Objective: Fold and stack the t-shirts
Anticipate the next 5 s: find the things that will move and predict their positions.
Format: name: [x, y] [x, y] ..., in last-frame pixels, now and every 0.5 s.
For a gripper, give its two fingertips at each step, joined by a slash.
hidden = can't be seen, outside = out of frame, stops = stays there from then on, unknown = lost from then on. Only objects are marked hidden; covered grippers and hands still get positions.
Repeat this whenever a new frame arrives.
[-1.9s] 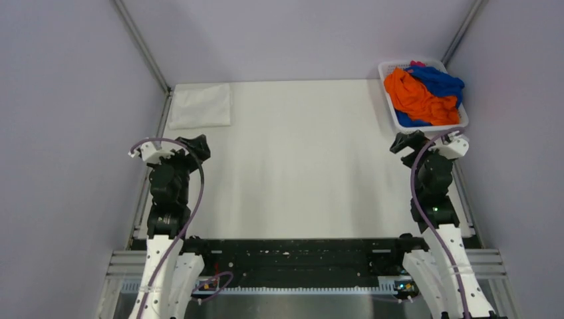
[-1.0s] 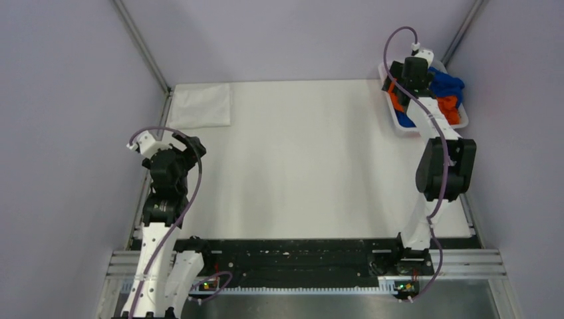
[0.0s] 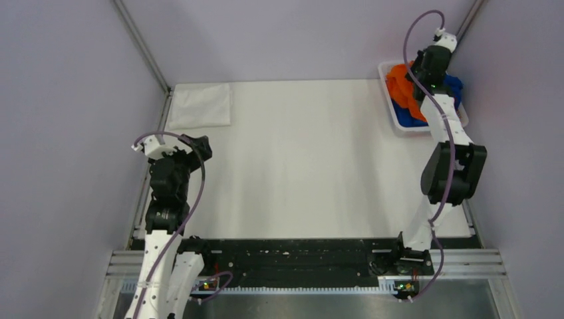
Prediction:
orange t-shirt: [413, 92] [411, 81] [334, 98] [285, 188] [284, 190] [284, 190] [284, 190] [282, 190] [271, 174] [271, 145] [264, 140]
robot's left gripper: [185, 150]/[205, 136] [188, 155]/[207, 142] [196, 159]/[214, 145] [202, 162]/[219, 148] [222, 178]/[238, 164] [241, 188]/[256, 179] [246, 183]/[256, 177] [252, 176]/[252, 176] [239, 154]/[239, 154] [226, 107]/[226, 107] [185, 93]/[185, 93]
robot's right gripper: [412, 68]/[412, 69] [446, 20]/[447, 20] [325, 68]/[325, 68] [345, 151]/[358, 150] [328, 157]/[351, 157] [277, 212]/[299, 202] [281, 220]/[301, 212] [294, 215]/[295, 214] [320, 172]/[320, 172] [321, 118]/[322, 118] [341, 94]/[341, 94]

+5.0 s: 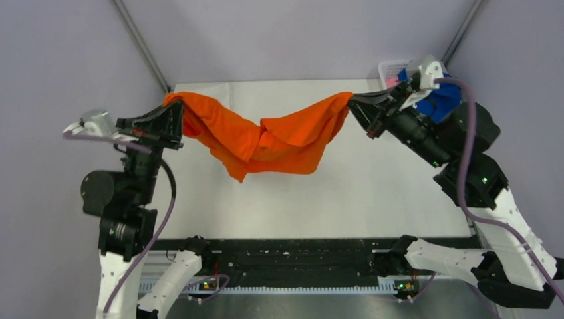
orange t-shirt: [264, 139] [272, 176] [290, 157] stops
robot's left gripper: [181, 95]/[181, 95] [189, 112]/[189, 112] [207, 136]/[226, 121] [233, 168]/[254, 157] [246, 213]/[261, 208] [247, 218]/[261, 215] [250, 218]/[261, 217] [260, 216]/[260, 216] [236, 205]/[236, 205] stops
robot's right gripper: [344, 95]/[344, 95] [365, 115]/[366, 115] [347, 128]/[372, 130] [366, 139]/[391, 151] [371, 153]/[394, 166] [371, 155]/[394, 168] [371, 157]/[395, 171] [374, 158]/[397, 172] [375, 174]/[398, 188] [374, 181]/[389, 190] [375, 177]/[382, 182]

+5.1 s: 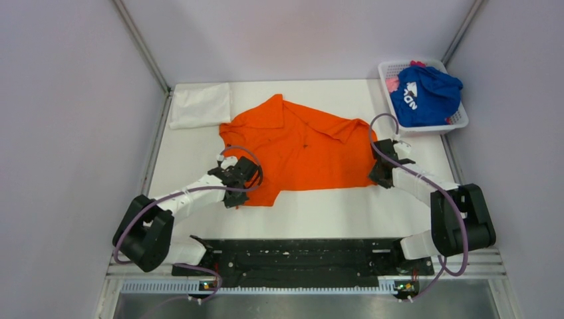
orange t-shirt: [293, 154] [295, 138] [313, 126] [286, 170] [302, 186] [299, 192] [302, 188] [302, 186] stops
robot's left gripper: [236, 203]/[236, 203] [236, 159]/[236, 159] [178, 87]/[178, 87] [117, 80]/[117, 80] [213, 84]/[213, 84] [243, 117]/[243, 117] [241, 107]/[256, 103] [242, 120]/[263, 114] [261, 127]/[279, 118] [265, 125]/[283, 115] [277, 109]/[290, 96]
robot's right gripper: [375, 178]/[381, 181] [383, 152]/[383, 153] [444, 82]/[444, 82] [467, 101]/[467, 101] [405, 117]/[405, 117] [378, 139]/[378, 139] [372, 118]/[380, 122] [358, 122]/[381, 131] [338, 145]/[360, 151] stops

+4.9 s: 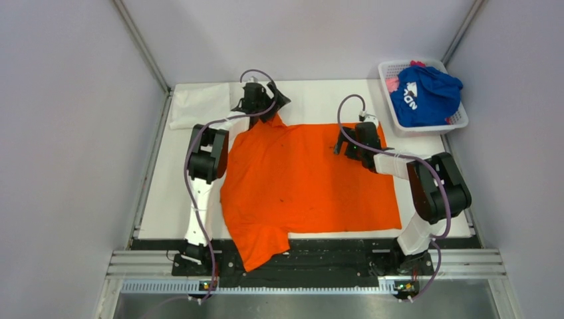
orange t-shirt: [302, 183] [302, 183] [302, 183] [302, 183] [302, 182] [303, 181] [303, 181] [303, 180] [303, 180] [300, 162] [300, 155]
robot's left gripper: [275, 113]/[289, 100] [277, 105]/[291, 93] [263, 109]/[279, 98] [265, 126]/[281, 114] [271, 121]/[286, 109] [284, 108]/[297, 95] [284, 101]/[299, 90] [260, 120]/[281, 112] [250, 152]/[272, 145] [246, 132]/[265, 124] [248, 122]/[268, 114]
robot's right gripper: [335, 148]/[357, 153] [335, 147]/[356, 152] [335, 147]/[357, 152] [335, 148]/[357, 152] [335, 147]/[357, 151] [335, 146]/[357, 150] [337, 146]/[360, 150] [348, 149]/[371, 155] [351, 160]/[374, 166] [348, 144]/[370, 150] [346, 137]/[369, 143]

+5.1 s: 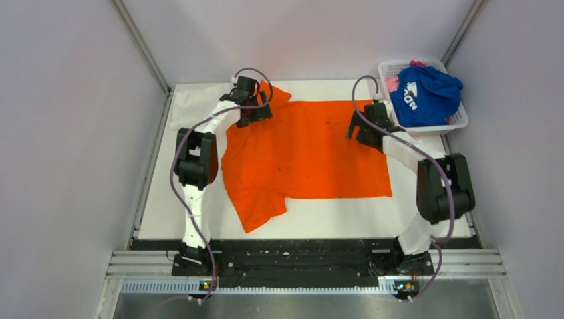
robot's left gripper: [249, 124]/[269, 117] [255, 166]/[279, 161] [238, 227]/[257, 225] [247, 230]/[250, 229] [249, 228]/[249, 228] [246, 229]/[246, 229] [246, 229]/[246, 229] [251, 237]/[251, 237] [263, 191]/[263, 191] [260, 151]/[260, 151] [254, 134]/[254, 134]
robot's right gripper: [350, 135]/[373, 142] [370, 164]/[392, 178] [374, 165]/[395, 181] [377, 167]/[397, 183] [379, 187]/[392, 200] [383, 188]/[390, 197] [387, 192]/[387, 192] [387, 202]/[387, 202] [383, 187]/[383, 188] [384, 163]/[384, 163] [386, 155]/[386, 155]

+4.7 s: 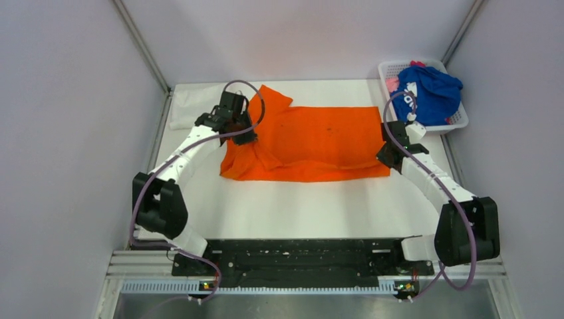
orange t-shirt: [301, 142] [302, 141] [302, 140] [302, 139] [301, 142] [295, 167] [295, 175] stops
robot's left gripper: [256, 140]/[256, 140] [255, 126]/[255, 126] [255, 117]/[267, 118] [240, 128]/[262, 124] [247, 154]/[266, 145] [237, 184]/[257, 174] [241, 188]/[263, 179] [250, 192]/[273, 184] [264, 172]/[286, 165] [268, 138]/[291, 134] [246, 107]/[266, 104]
robot's right gripper: [386, 158]/[386, 159] [384, 152]/[385, 153] [384, 152]/[387, 154] [367, 140]/[389, 153] [338, 152]/[358, 161] [338, 183]/[357, 193] [335, 181]/[354, 189] [336, 178]/[354, 186] [341, 177]/[361, 186] [349, 171]/[371, 181] [366, 161]/[387, 176]

